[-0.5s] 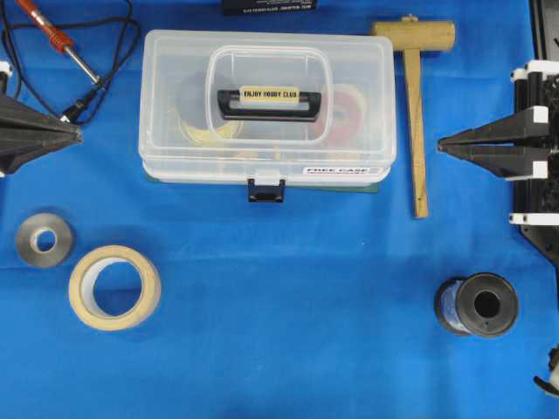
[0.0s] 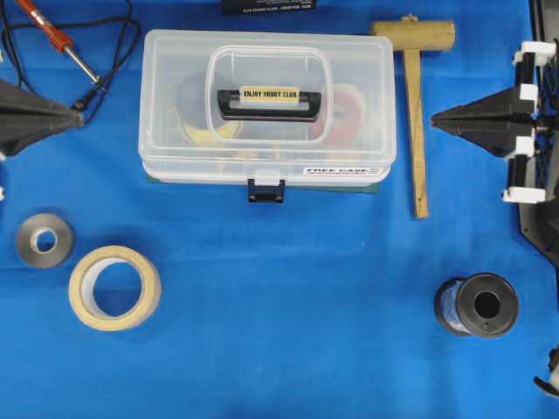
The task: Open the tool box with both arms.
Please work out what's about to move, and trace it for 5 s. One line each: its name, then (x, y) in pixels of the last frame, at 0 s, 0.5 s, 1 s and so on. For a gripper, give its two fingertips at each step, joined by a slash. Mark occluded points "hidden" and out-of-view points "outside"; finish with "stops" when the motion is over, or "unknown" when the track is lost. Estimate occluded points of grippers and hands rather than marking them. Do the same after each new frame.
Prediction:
clear plastic tool box lid: (267, 103) (267, 103) (267, 103) (267, 103) (267, 103) (268, 93) (269, 87) (271, 63) (272, 38) (274, 13) (272, 0)
robot's left gripper: (67, 119)/(66, 124) (77, 77)/(84, 144) (108, 80)/(120, 138) (133, 77)/(145, 133) (134, 76)/(147, 132) (123, 59)/(137, 118) (120, 50)/(135, 110) (118, 23)/(137, 81) outside/(137, 44) outside/(144, 7) outside
robot's right gripper: (439, 128)/(440, 120) (439, 135)/(455, 74) (421, 145)/(436, 89) (394, 140)/(409, 85) (389, 138)/(403, 83) (394, 127)/(409, 69) (400, 119)/(416, 59) (401, 99)/(421, 40) (405, 55)/outside (400, 8)/outside outside

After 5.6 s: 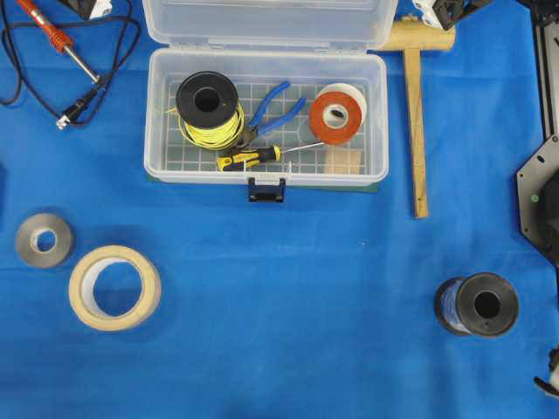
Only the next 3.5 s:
robot's left gripper: outside outside outside (122, 14)/(141, 74) (137, 93)/(140, 161) (81, 124)/(75, 195) (65, 134)/(59, 200) (64, 135)/(58, 201)
robot's right gripper: outside outside outside (388, 71)/(412, 13) (381, 173)/(385, 107) (443, 185)/(446, 121) (450, 193)/(453, 132) (450, 194)/(453, 133)

